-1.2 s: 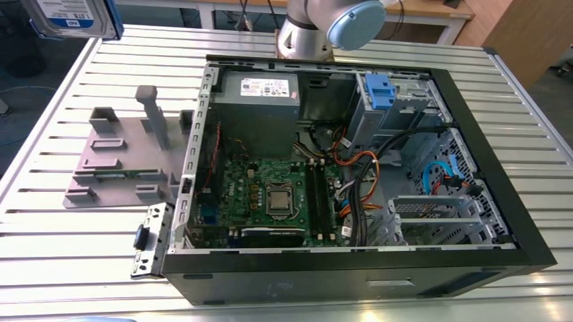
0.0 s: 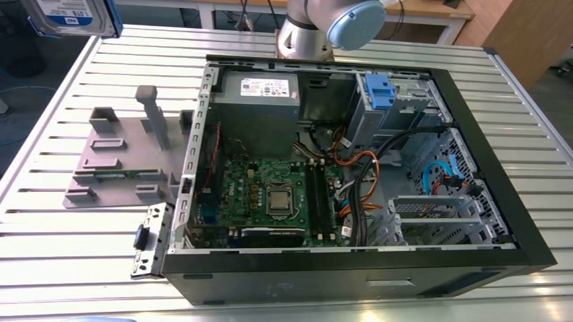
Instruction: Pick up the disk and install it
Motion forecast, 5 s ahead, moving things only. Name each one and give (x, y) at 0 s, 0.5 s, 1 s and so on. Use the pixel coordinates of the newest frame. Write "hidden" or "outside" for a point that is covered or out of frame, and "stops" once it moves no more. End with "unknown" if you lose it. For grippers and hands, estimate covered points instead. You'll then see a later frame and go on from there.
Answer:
hard drive in blue caddy: (72, 13) (71, 12) (71, 12) (71, 11) (71, 11) (74, 11) (77, 11) (80, 12) (84, 12) (86, 12) (88, 12)

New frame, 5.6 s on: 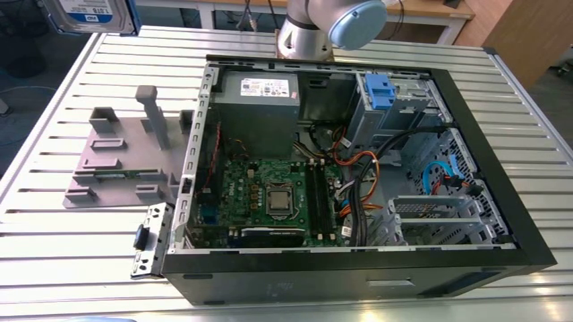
hard drive in blue caddy: (91, 12) (95, 12) (98, 12) (101, 13) (104, 13) (106, 13) (108, 13) (110, 13) (112, 13) stops

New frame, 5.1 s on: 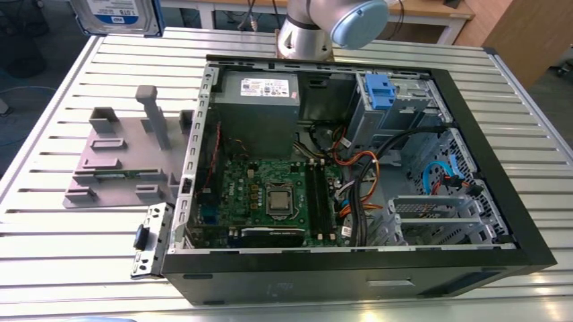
hard drive in blue caddy: (117, 13) (120, 13) (123, 13) (126, 13) (129, 13) (133, 13) (137, 13) (141, 13) (144, 13) (147, 13) (150, 13)

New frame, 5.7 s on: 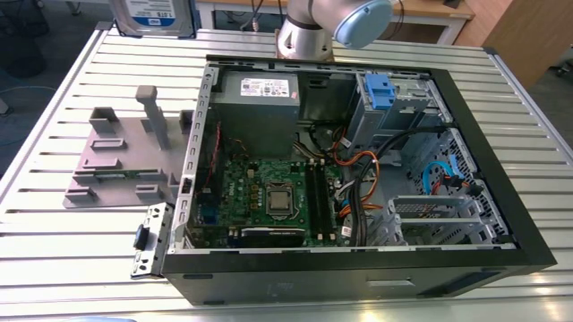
hard drive in blue caddy: (153, 13) (156, 13) (158, 13) (161, 13) (163, 13) (165, 13) (167, 13) (170, 14) (173, 14) stops

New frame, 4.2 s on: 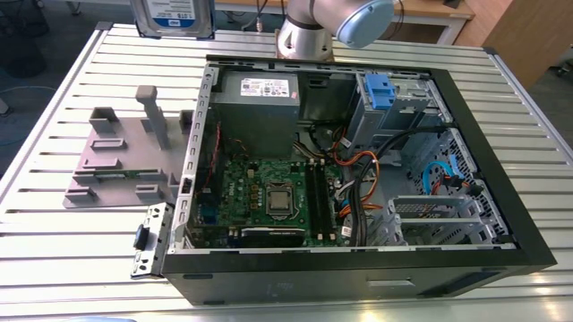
hard drive in blue caddy: (174, 14) (176, 14) (178, 14) (180, 14) (182, 14) (184, 14) (186, 14) (188, 14) (190, 14) stops

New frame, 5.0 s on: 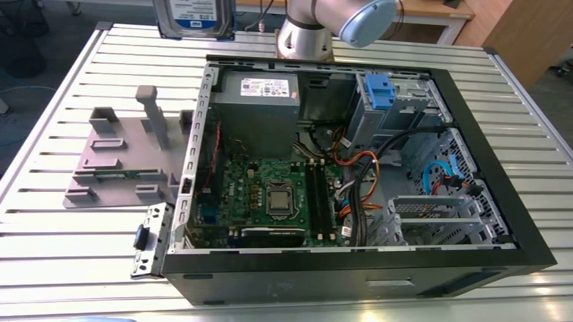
hard drive in blue caddy: (194, 14) (197, 14) (199, 14) (201, 14) (204, 15) (207, 15) (210, 15) (212, 15) (215, 15) (218, 15) (221, 15)

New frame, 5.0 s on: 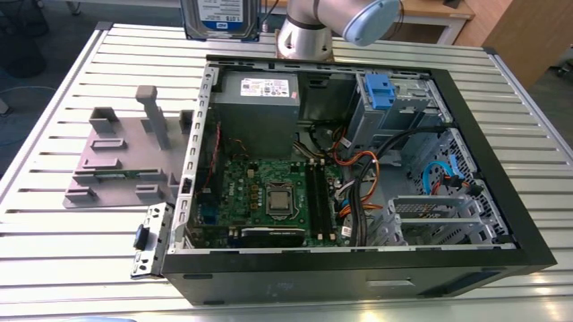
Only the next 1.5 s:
hard drive in blue caddy: (221, 15) (226, 15) (230, 15) (233, 15)

